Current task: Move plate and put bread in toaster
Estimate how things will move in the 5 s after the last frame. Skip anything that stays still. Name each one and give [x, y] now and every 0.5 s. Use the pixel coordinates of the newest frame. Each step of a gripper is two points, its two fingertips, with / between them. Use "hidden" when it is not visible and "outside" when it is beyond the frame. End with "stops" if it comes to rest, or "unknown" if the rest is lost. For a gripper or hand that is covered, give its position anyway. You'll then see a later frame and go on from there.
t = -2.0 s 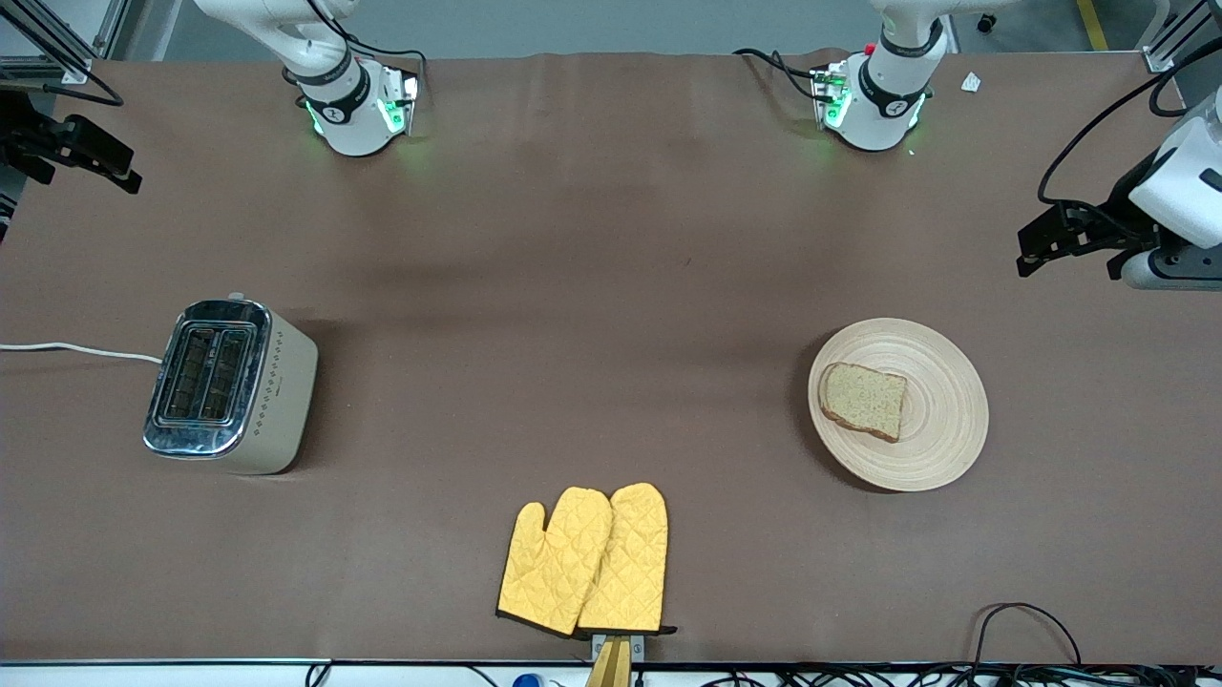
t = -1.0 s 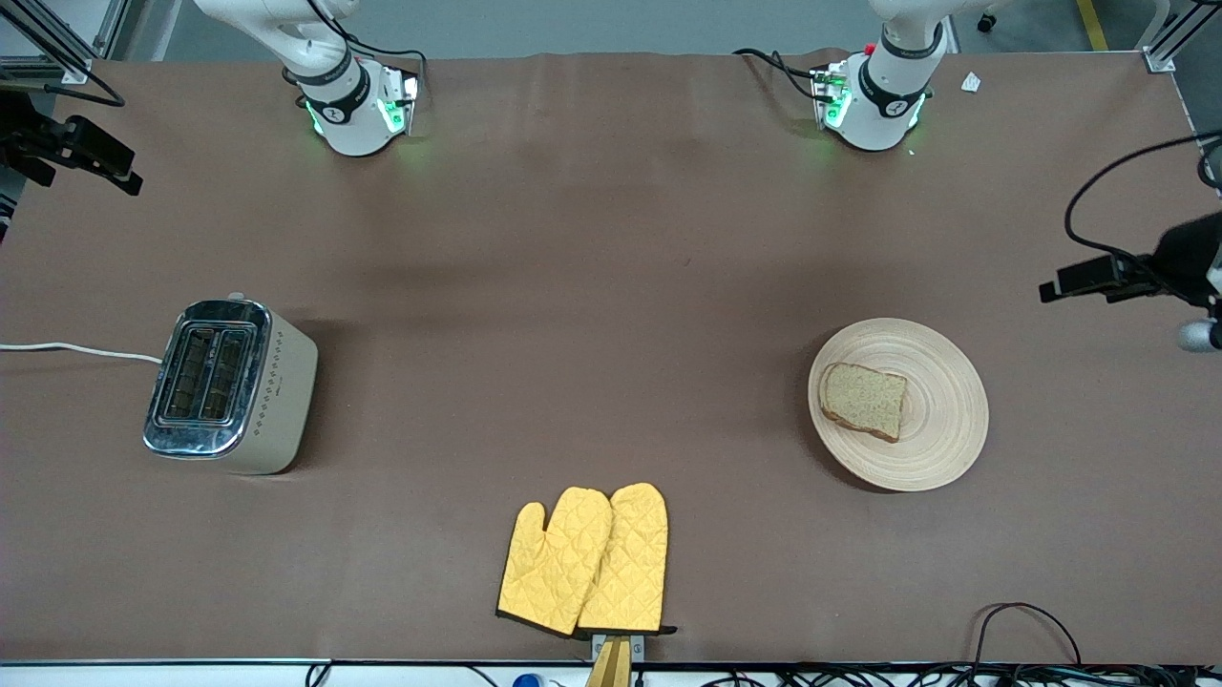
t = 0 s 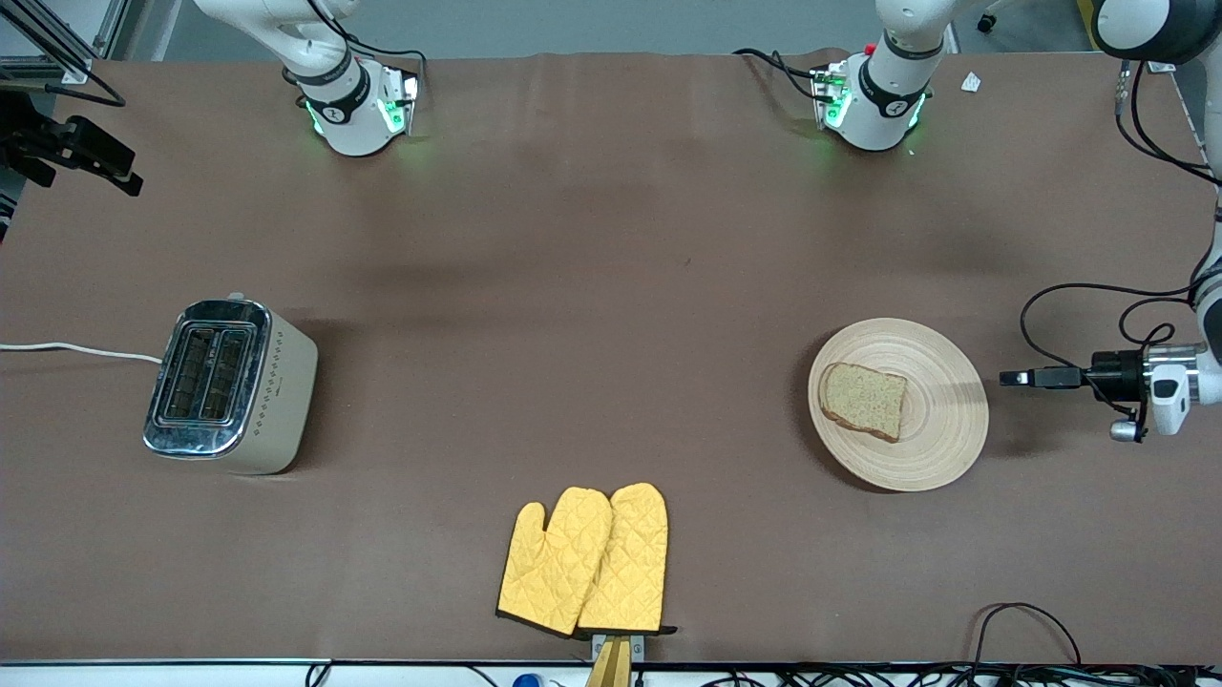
round wooden plate: [897, 405] [897, 405] [897, 405] [897, 405] [895, 407] [858, 411] [736, 403] [605, 392] [544, 382] stops
slice of bread: [863, 401] [863, 401] [863, 401] [863, 401] [861, 403] [820, 405] [702, 394] [577, 384] [517, 376] stops
robot's left gripper: [1003, 379]/[1013, 379] [976, 390]/[985, 391] [960, 395]/[967, 397] [952, 398]/[953, 400] [954, 400]/[954, 401] [922, 412]/[923, 413] [802, 413]/[804, 415] [667, 404]/[669, 406] [602, 382]/[605, 383] [597, 382]/[602, 383] [622, 405]/[646, 409]
robot's right gripper: [55, 180]/[136, 189] [55, 180]/[136, 189] [54, 181]/[136, 190] [54, 182]/[136, 190] [54, 182]/[136, 190] [70, 184]/[152, 190] [167, 230]/[236, 232] [253, 284]/[315, 290] [316, 338]/[367, 349] [406, 358]/[453, 376] [448, 362]/[490, 383]

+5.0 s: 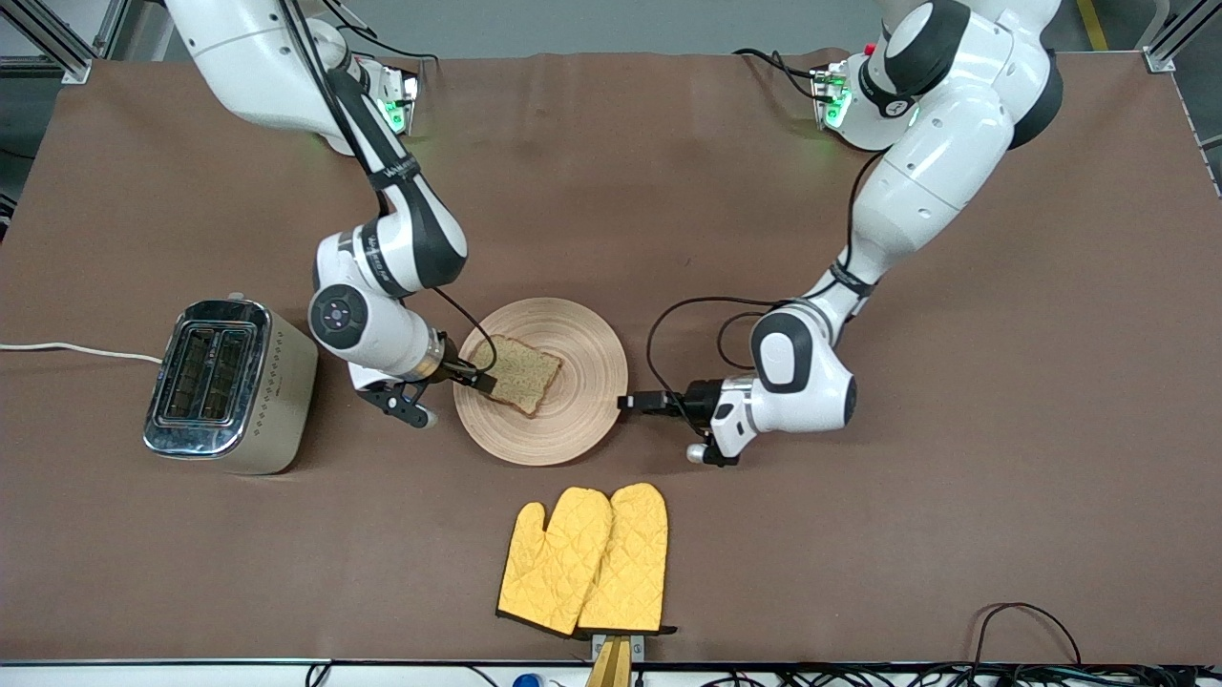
slice of bread: [514, 374] [514, 374] [514, 374] [514, 374] [514, 374] [514, 375] [514, 376] [514, 375] [493, 357] [420, 340] [283, 313]
robot's left gripper: [618, 403]/[641, 407] [739, 430]/[776, 436] [852, 412]/[907, 424] [984, 356]/[1056, 362] [1036, 298]/[1121, 301] [1043, 292]/[1125, 296] [1034, 284]/[1118, 287] [1045, 279]/[1126, 278] [1051, 274]/[1134, 276] stops
robot's right gripper: [445, 362]/[488, 383] [451, 354]/[495, 375] [454, 356]/[491, 376] [462, 355]/[496, 374] [465, 357]/[494, 372] [466, 359]/[494, 374] [475, 364]/[485, 369] [479, 366]/[481, 367] [467, 329]/[469, 330] [384, 319]/[387, 320] [257, 315]/[261, 315]

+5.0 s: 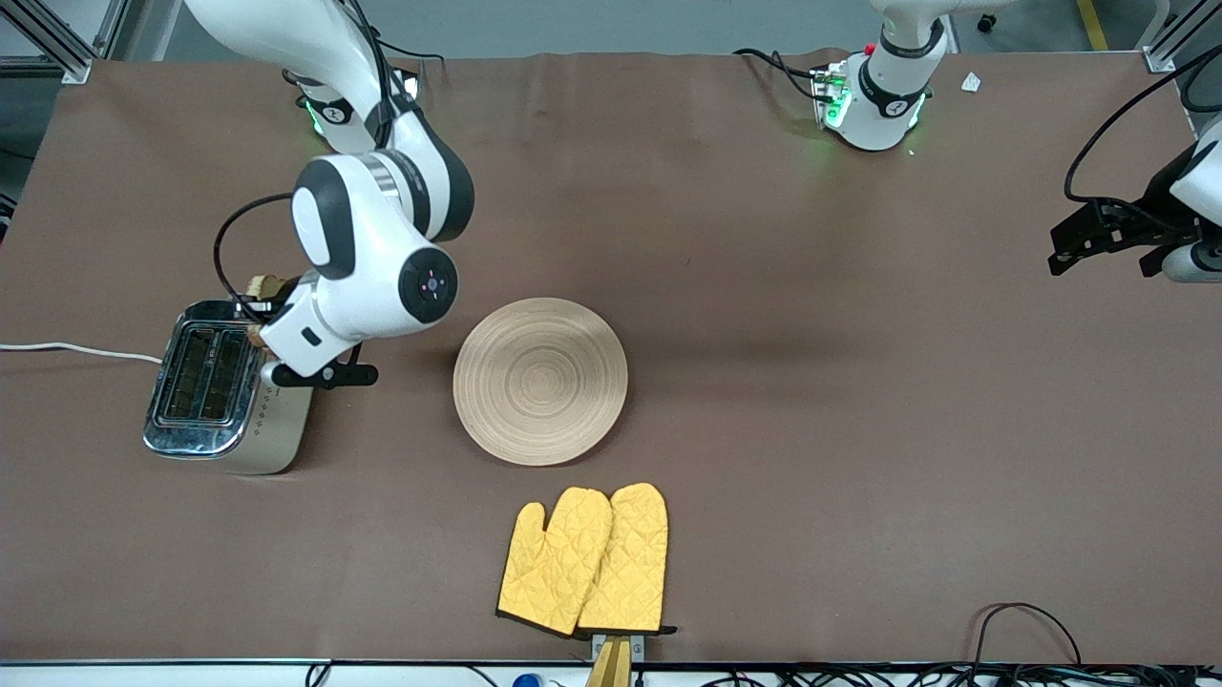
slice of bread: [273, 311] [229, 316] [215, 329] [204, 342] [197, 354] [197, 359] [199, 365] [206, 372] [213, 379] stops
robot's right gripper: [254, 316]/[257, 316] [199, 321]/[202, 322] [162, 338]/[166, 338] [150, 352]/[153, 352] [158, 359]/[161, 359] [154, 362]/[157, 362] [162, 367]/[165, 367] [153, 366]/[190, 368] [157, 363]/[220, 368] [168, 352]/[246, 370] [74, 302]/[148, 329]

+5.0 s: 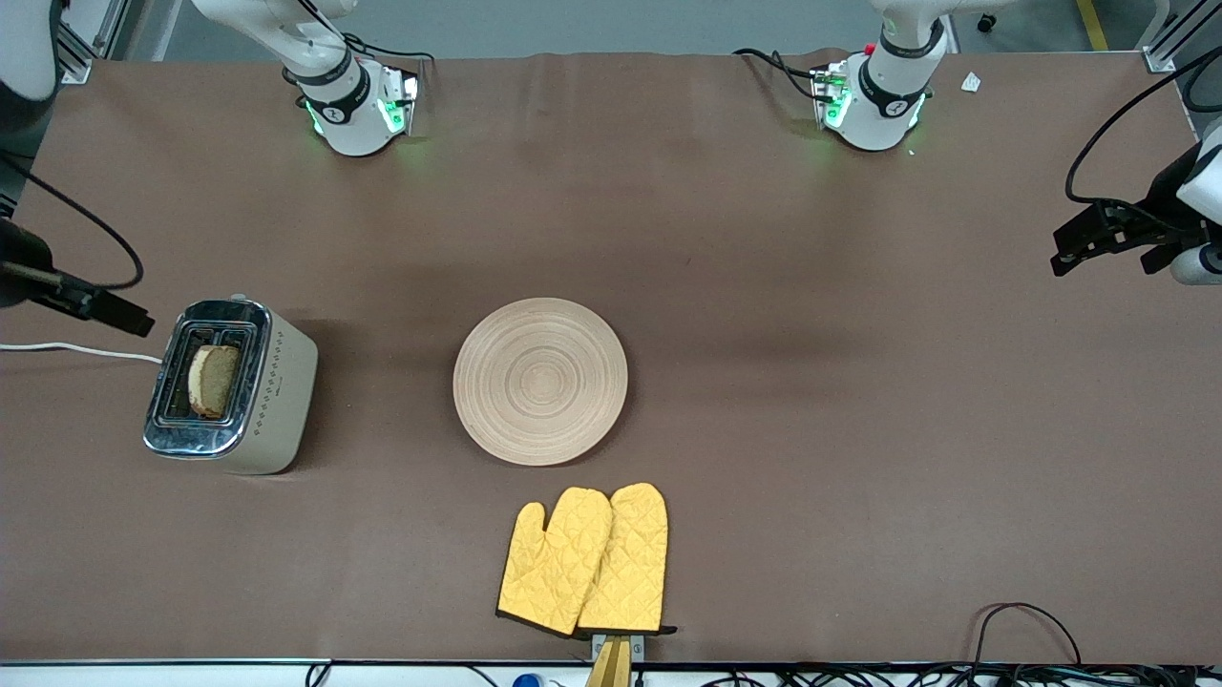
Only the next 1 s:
robot's right gripper: [72, 299]/[145, 326] [82, 228]/[150, 252] [80, 227]/[154, 235]

